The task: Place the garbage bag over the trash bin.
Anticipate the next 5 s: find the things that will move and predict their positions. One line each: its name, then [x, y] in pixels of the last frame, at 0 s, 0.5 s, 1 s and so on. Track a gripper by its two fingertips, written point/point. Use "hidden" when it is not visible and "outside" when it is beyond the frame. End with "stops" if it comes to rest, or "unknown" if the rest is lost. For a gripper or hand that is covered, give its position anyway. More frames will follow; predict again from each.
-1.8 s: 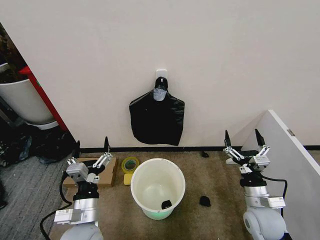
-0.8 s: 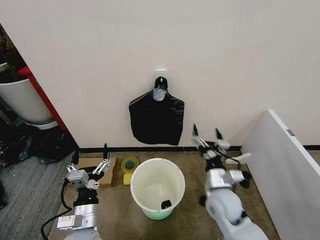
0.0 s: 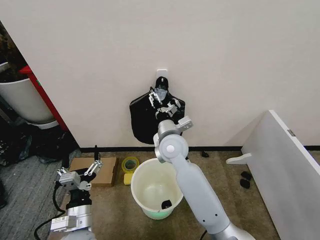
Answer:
black garbage bag: [157, 116] [158, 117] [158, 117] [158, 118] [159, 117] [159, 121] [160, 133] [159, 137] [162, 135] stops
robot's left gripper: [69, 153]/[95, 147] [71, 153]/[96, 148] [71, 154]/[97, 149] [72, 155]/[98, 149] [71, 155]/[97, 149] [72, 154]/[97, 148] [74, 153]/[99, 147] [74, 152]/[98, 147] [73, 153]/[98, 147] [73, 153]/[98, 147] [77, 153]/[101, 148]
robot's right gripper: [160, 99]/[152, 88] [164, 100]/[157, 90] [162, 92]/[159, 89] [161, 92]/[161, 92] [161, 114]/[161, 114] [163, 146]/[163, 146] [165, 169]/[165, 169] [165, 178]/[165, 178] [175, 155]/[169, 163] [195, 135]/[177, 147] [193, 128]/[178, 142]

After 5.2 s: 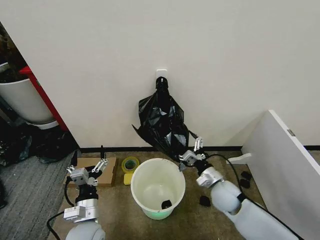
black garbage bag: [165, 134] [166, 131] [165, 125] [162, 125] [158, 121] [153, 120] [153, 121] [154, 120] [154, 119] [155, 119] [154, 122]
robot's left gripper: [77, 152]/[101, 147] [74, 152]/[99, 147] [74, 153]/[99, 148] [76, 145]/[100, 141] [100, 114]/[122, 122] [129, 109]/[145, 125] [140, 110]/[147, 129] [141, 117]/[145, 129] [142, 120]/[143, 123] [135, 113]/[135, 113] [138, 130]/[138, 130]
robot's right gripper: [188, 132]/[176, 146] [196, 124]/[185, 135] [185, 119]/[180, 123] [180, 121]/[180, 121] [172, 115]/[171, 115] [160, 116]/[160, 116] [157, 118]/[157, 118] [157, 118]/[157, 118] [157, 119]/[157, 119] [167, 117]/[167, 117] [174, 134]/[174, 134]

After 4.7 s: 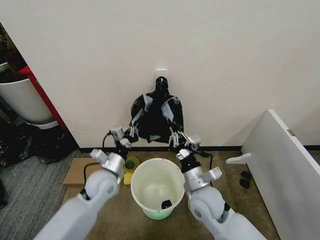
black garbage bag: [156, 119] [153, 125] [154, 134] [158, 148] [158, 161] [157, 172] [154, 181] [153, 187] [154, 188] [154, 189] [155, 190]
robot's left gripper: [139, 119]/[139, 119] [122, 131]/[122, 131] [116, 125]/[116, 125] [128, 129]/[128, 129] [130, 150]/[130, 150] [132, 164]/[132, 164] [123, 175]/[123, 175] [123, 192]/[123, 192] [119, 196]/[119, 196] stops
robot's right gripper: [170, 121]/[170, 121] [184, 139]/[184, 139] [193, 140]/[193, 140] [189, 135]/[189, 135] [184, 146]/[184, 146] [182, 162]/[182, 162] [185, 192]/[185, 192] [183, 208]/[183, 208] [187, 207]/[187, 207] [190, 209]/[190, 209] [192, 209]/[192, 209]

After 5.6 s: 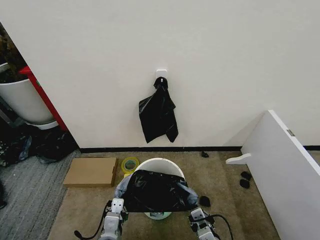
black garbage bag: [156, 193] [157, 194] [157, 194] [157, 194] [158, 194] [158, 194] [157, 194] [153, 188] [144, 179] [146, 189] [155, 184]
white and green trash bin: [158, 188] [158, 188] [158, 188] [158, 188] [158, 188] [158, 188] [158, 188] [156, 185] [151, 181] [158, 189] [166, 187]
robot's left gripper: [119, 201]/[119, 201] [122, 203]/[122, 203] [120, 204]/[123, 204] [107, 209]/[122, 210] [106, 194]/[130, 195] [104, 178]/[128, 172] [103, 180]/[126, 173] [101, 182]/[125, 175] stops
robot's right gripper: [196, 206]/[196, 206] [193, 204]/[193, 205] [195, 204]/[191, 206] [207, 202]/[190, 207] [200, 159]/[178, 165] [174, 138]/[159, 147] [165, 155]/[154, 166] [165, 157]/[158, 164] [170, 158]/[168, 158] [180, 178]/[179, 178] [192, 184]/[190, 183]

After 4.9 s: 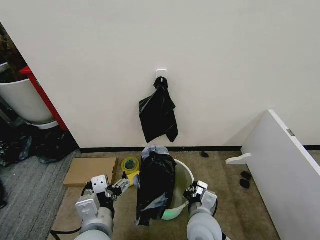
black garbage bag: [155, 185] [158, 185] [159, 185] [160, 185] [161, 184] [162, 184] [162, 178] [163, 172] [162, 164] [158, 158] [151, 154]
white and green trash bin: [167, 188] [168, 188] [169, 188] [169, 188] [170, 188] [170, 188] [167, 190] [164, 191] [159, 184] [152, 167] [150, 157]
robot's left gripper: [100, 180]/[124, 173] [99, 181]/[122, 174] [97, 180]/[120, 173] [103, 179]/[122, 174] [129, 169]/[147, 167] [145, 179]/[158, 179] [144, 181]/[147, 181] [136, 175]/[136, 175] [146, 169]/[146, 169] [127, 146]/[128, 146] [126, 137]/[126, 137]
robot's right gripper: [192, 186]/[191, 186] [196, 169]/[184, 166] [187, 171]/[168, 174] [183, 174]/[175, 175] [180, 176]/[180, 176] [182, 176]/[181, 176] [181, 174]/[181, 174] [180, 155]/[180, 155] [200, 154]/[200, 154] [187, 173]/[187, 173] [175, 175]/[173, 176]

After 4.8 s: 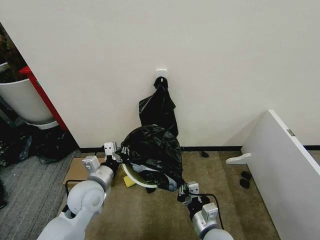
black garbage bag: [153, 157] [150, 151] [149, 149] [150, 150] [150, 152] [155, 158] [158, 152] [157, 154] stops
white and green trash bin: [151, 160] [149, 152] [149, 150] [150, 152] [150, 153] [155, 154] [158, 154] [157, 155] stops
robot's left gripper: [128, 141]/[128, 141] [124, 139]/[124, 139] [122, 143]/[122, 143] [124, 144]/[124, 144] [126, 145]/[126, 145] [133, 146]/[133, 146] [133, 148]/[133, 148] [130, 149]/[130, 149] [133, 152]/[133, 152] [132, 148]/[132, 148] [133, 148]/[133, 148]
robot's right gripper: [176, 178]/[176, 178] [176, 170]/[170, 176] [174, 169]/[160, 188] [165, 170]/[158, 178] [160, 175]/[160, 175] [146, 203]/[146, 204] [172, 180]/[172, 180] [174, 193]/[173, 204] [171, 159]/[165, 173] [173, 152]/[173, 152] [159, 152]/[159, 152]

